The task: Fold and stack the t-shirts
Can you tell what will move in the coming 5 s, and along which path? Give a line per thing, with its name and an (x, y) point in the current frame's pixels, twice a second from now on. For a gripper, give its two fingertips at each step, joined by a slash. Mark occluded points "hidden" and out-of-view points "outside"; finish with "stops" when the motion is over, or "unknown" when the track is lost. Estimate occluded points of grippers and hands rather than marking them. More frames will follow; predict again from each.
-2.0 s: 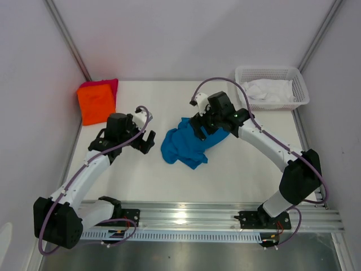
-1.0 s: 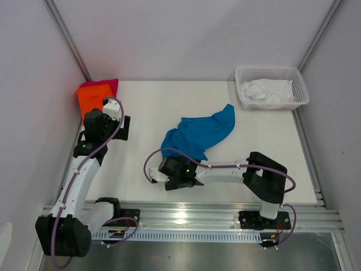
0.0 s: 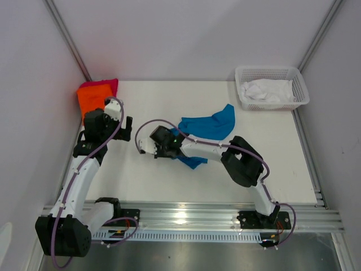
blue t-shirt: (196, 136) (192, 124) (189, 120) (187, 131) (188, 129) (188, 128) (186, 129) (186, 126) (175, 123) (148, 118) (140, 120)
robot's left gripper: (112, 123)/(131, 128) (133, 121)/(149, 131) (152, 104)/(165, 115) (160, 109)/(169, 122) (170, 115)/(180, 129) (164, 110)/(178, 121) (146, 102)/(161, 111) (153, 107)/(153, 107) (127, 77)/(127, 77) (111, 69)/(111, 69) (103, 62)/(103, 62)
robot's right gripper: (167, 150)/(167, 150) (171, 73)/(171, 73) (175, 79)/(175, 79) (176, 87)/(176, 87) (173, 81)/(173, 81) (166, 85)/(166, 85) (169, 88)/(169, 88) (172, 87)/(172, 87) (174, 100)/(174, 100) (165, 100)/(165, 100) (171, 122)/(179, 108)

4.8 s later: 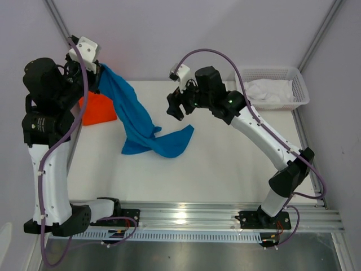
blue t-shirt: (142, 120) (138, 121) (145, 139) (148, 151) (150, 159) stops
robot's left gripper: (104, 64)/(104, 64) (111, 65)/(111, 65) (126, 94)/(126, 94) (123, 97)/(123, 97) (125, 89)/(125, 89) (125, 87)/(125, 87) (126, 90)/(126, 90) (126, 91)/(126, 91) (127, 92)/(127, 92) (128, 93)/(128, 93) (130, 93)/(130, 93)
robot's right gripper: (167, 112)/(178, 99) (164, 125)/(167, 111) (152, 116)/(156, 105) (155, 124)/(153, 120) (165, 115)/(159, 115) (164, 116)/(159, 116) (161, 116)/(154, 111) (159, 112)/(153, 109) (162, 112)/(155, 110) (150, 145)/(145, 121) (162, 124)/(159, 108)

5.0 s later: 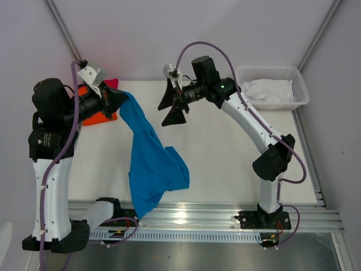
blue t-shirt: (151, 160) (151, 160) (151, 160) (152, 159) (151, 157) (151, 156) (151, 156) (151, 156) (172, 118) (192, 84) (175, 120)
robot's left gripper: (130, 93)/(130, 93) (131, 93)/(131, 93) (130, 94)/(130, 94) (131, 95)/(131, 95) (126, 92)/(126, 92) (122, 88)/(122, 88) (120, 88)/(120, 88) (120, 89)/(120, 89) (121, 92)/(121, 92) (119, 93)/(119, 93) (106, 96)/(106, 96)
robot's right gripper: (161, 125)/(157, 111) (148, 134)/(144, 134) (145, 164)/(137, 138) (169, 155)/(163, 137) (174, 120)/(174, 120) (176, 118)/(182, 100) (166, 155)/(166, 139) (160, 157)/(160, 157) (189, 98)/(189, 98) (232, 49)/(232, 49) (208, 86)/(208, 86)

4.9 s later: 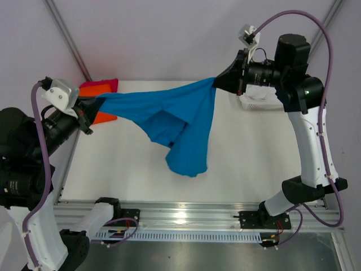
blue t-shirt: (175, 119) (173, 130) (171, 142) (170, 144) (169, 144) (177, 126) (167, 108) (156, 108) (152, 138) (165, 144) (172, 146)
robot's left gripper: (105, 95)/(105, 95) (130, 120)/(130, 120) (125, 111)/(125, 111) (124, 110)/(124, 110) (124, 110)/(124, 110) (122, 109)/(122, 109) (81, 77)/(81, 77) (46, 67)/(46, 67) (52, 72)/(52, 72) (117, 97)/(117, 97) (120, 89)/(120, 89)
robot's right gripper: (210, 82)/(210, 82) (200, 124)/(201, 124) (189, 126)/(197, 110) (178, 169)/(176, 152) (174, 161)/(174, 161) (220, 76)/(220, 76) (264, 64)/(264, 64) (262, 68)/(262, 68) (249, 90)/(249, 90) (237, 125)/(237, 125) (218, 125)/(225, 117)

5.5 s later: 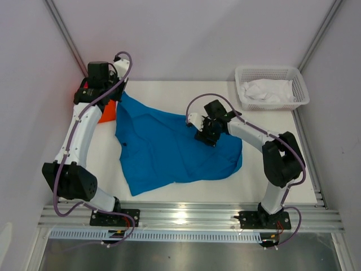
robot's left gripper: (121, 91)/(121, 91) (121, 94)/(121, 94) (122, 96)/(122, 96) (122, 96)/(122, 96) (123, 97)/(123, 97) (123, 99)/(123, 99) (123, 101)/(123, 101) (123, 101)/(123, 101) (124, 103)/(124, 103) stops
robot's right gripper: (207, 144)/(210, 133) (217, 143)/(221, 134) (215, 158)/(217, 150) (215, 155)/(218, 146) (213, 147)/(217, 138) (211, 149)/(213, 143) (211, 151)/(213, 146) (212, 143)/(212, 143) (210, 139)/(214, 127) (211, 143)/(213, 138) (209, 147)/(209, 147)

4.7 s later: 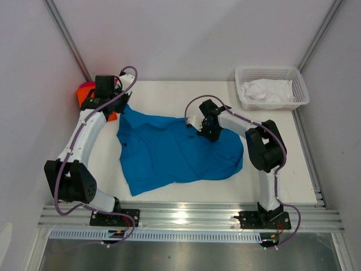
blue t-shirt: (172, 148) (172, 148) (172, 148) (172, 148) (172, 148) (172, 148) (173, 148) (167, 131) (157, 107) (168, 114) (178, 135)
robot's left gripper: (124, 105)/(124, 105) (124, 105)/(124, 105) (124, 105)/(124, 105) (124, 105)/(124, 105) (124, 107)/(124, 107) (125, 109)/(125, 109) (125, 109)/(125, 109) (117, 96)/(117, 96) (69, 67)/(69, 67) (74, 82)/(74, 82) (102, 79)/(102, 79)
robot's right gripper: (212, 141)/(212, 141) (204, 149)/(205, 147) (206, 160)/(207, 146) (192, 140)/(197, 125) (188, 138)/(190, 133) (196, 141)/(196, 141) (198, 128)/(198, 128) (215, 97)/(215, 97) (246, 66)/(246, 66) (257, 79)/(257, 79) (244, 89)/(244, 89)

